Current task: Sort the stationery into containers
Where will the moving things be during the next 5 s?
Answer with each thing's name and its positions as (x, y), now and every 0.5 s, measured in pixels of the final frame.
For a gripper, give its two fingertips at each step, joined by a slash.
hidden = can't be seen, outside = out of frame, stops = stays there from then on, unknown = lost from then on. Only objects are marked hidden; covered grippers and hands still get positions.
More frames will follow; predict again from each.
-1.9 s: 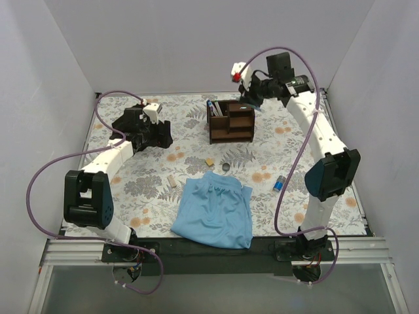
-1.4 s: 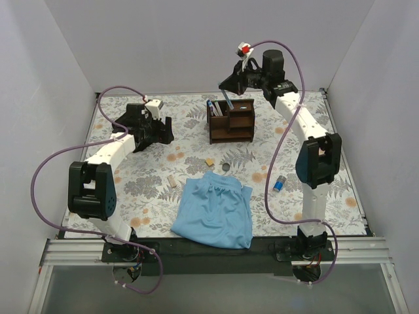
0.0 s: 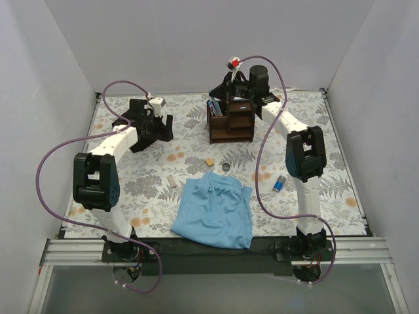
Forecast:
robot's left gripper: (155, 134)/(173, 137) (156, 134)/(174, 138) (156, 134)/(174, 138) (160, 140)/(171, 144) (193, 145)/(194, 145) (211, 140)/(211, 140) (213, 133)/(214, 133) (190, 142)/(195, 143) (165, 160)/(180, 160) (147, 165)/(165, 164) (146, 162)/(164, 160)
robot's right gripper: (210, 92)/(210, 92) (211, 96)/(211, 96) (215, 99)/(220, 94) (238, 121)/(244, 117) (258, 134)/(258, 134) (254, 130)/(254, 130) (252, 127)/(252, 127) (243, 142)/(244, 141) (211, 150)/(216, 145) (208, 159)/(216, 153) (209, 163)/(216, 158)

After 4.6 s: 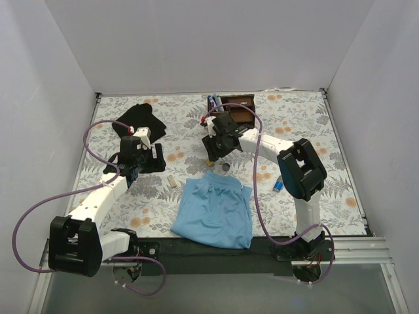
robot's left gripper: (147, 164)/(165, 163) (146, 162)/(164, 161) (146, 161)/(164, 159) (145, 161)/(163, 159) (146, 161)/(163, 159) (146, 161)/(164, 159) (146, 160)/(164, 159) (147, 160)/(164, 158) (147, 158)/(164, 157) (143, 151)/(159, 148) (144, 142)/(160, 139)
robot's right gripper: (210, 159)/(218, 154) (209, 165)/(216, 159) (208, 165)/(215, 160) (206, 167)/(212, 162) (207, 167)/(213, 162) (208, 163)/(212, 161) (207, 163)/(213, 160) (208, 163)/(213, 160) (210, 162)/(213, 160) (239, 142)/(243, 140) (247, 140)/(252, 138)

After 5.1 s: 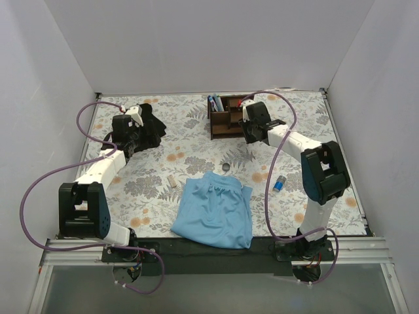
robot's left gripper: (144, 142)/(160, 139) (144, 142)/(160, 139) (145, 143)/(161, 140) (145, 144)/(161, 141) (146, 144)/(162, 142) (143, 150)/(159, 150) (162, 173)/(172, 178) (162, 151)/(162, 167) (169, 163)/(160, 176) (169, 170)/(162, 181) (174, 171)/(167, 181)
robot's right gripper: (247, 138)/(252, 136) (246, 130)/(250, 129) (246, 128)/(250, 127) (244, 126)/(248, 125) (242, 127)/(251, 125) (248, 131)/(257, 129) (247, 145)/(256, 141) (246, 150)/(255, 145) (249, 156)/(258, 151) stops

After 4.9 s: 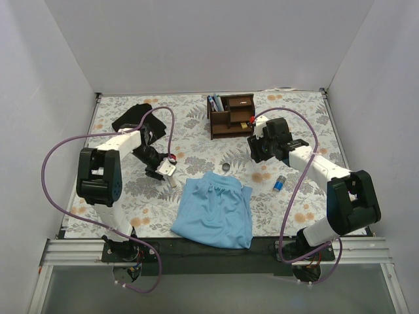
long beige eraser: (172, 181) (172, 181) (173, 182) (173, 187) (179, 183) (185, 168) (193, 152) (207, 142) (212, 143) (213, 145) (215, 148)
robot's left gripper: (172, 170)/(165, 181) (175, 175)/(168, 184) (172, 179)/(169, 183) (170, 186)/(166, 191) (176, 183)/(175, 185) (180, 161)/(180, 164) (192, 151)/(191, 155) (206, 140)/(206, 144) (208, 143)/(208, 147) (209, 145)/(208, 148) (211, 148)/(210, 151)
robot's right gripper: (252, 156)/(261, 151) (253, 157)/(263, 152) (255, 156)/(264, 152) (254, 156)/(264, 152) (254, 155)/(263, 151) (256, 154)/(265, 149) (235, 157)/(240, 145) (223, 156)/(225, 142) (218, 156)/(218, 142) (217, 152)/(218, 139) (217, 151)/(218, 140)

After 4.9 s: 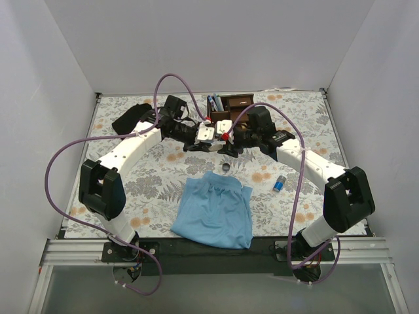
long beige eraser: (215, 148) (215, 148) (215, 148) (218, 147) (235, 148) (244, 130) (241, 125) (237, 124) hidden hidden (235, 126)
robot's left gripper: (211, 148)/(210, 151) (211, 148)/(210, 152) (211, 147)/(210, 151) (211, 139)/(210, 157) (187, 120)/(201, 140) (176, 123)/(194, 137) (174, 124)/(192, 138) (174, 126)/(192, 140) stops
robot's right gripper: (217, 151)/(218, 140) (217, 151)/(218, 140) (217, 150)/(218, 141) (219, 146)/(219, 145) (246, 148)/(247, 147) (250, 132)/(251, 132) (244, 128)/(245, 128) (240, 127)/(241, 127) (238, 127)/(238, 127) (233, 126)/(240, 126) (237, 127)/(237, 127)

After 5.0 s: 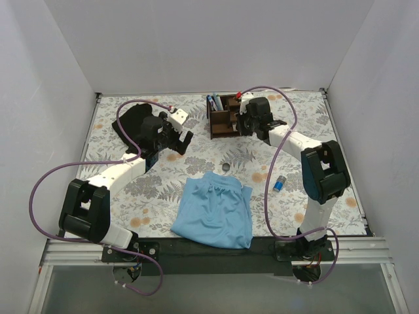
blue cylinder with grey cap: (280, 183) (280, 183) (280, 183) (280, 183) (280, 183) (280, 183) hidden hidden hidden hidden (259, 137)
robot's left gripper: (173, 127)/(191, 141) (173, 128)/(191, 141) (174, 128)/(191, 141) (174, 128)/(192, 141) (167, 127)/(186, 141) (167, 133)/(185, 146) stops
robot's right gripper: (237, 127)/(237, 127) (234, 133)/(234, 133) (234, 128)/(234, 128) (234, 126)/(234, 126) (247, 145)/(255, 139) (277, 180)/(270, 167) (282, 186)/(271, 175) (282, 192)/(272, 182) (281, 192)/(272, 184) (280, 191)/(273, 185) (277, 182)/(272, 177)

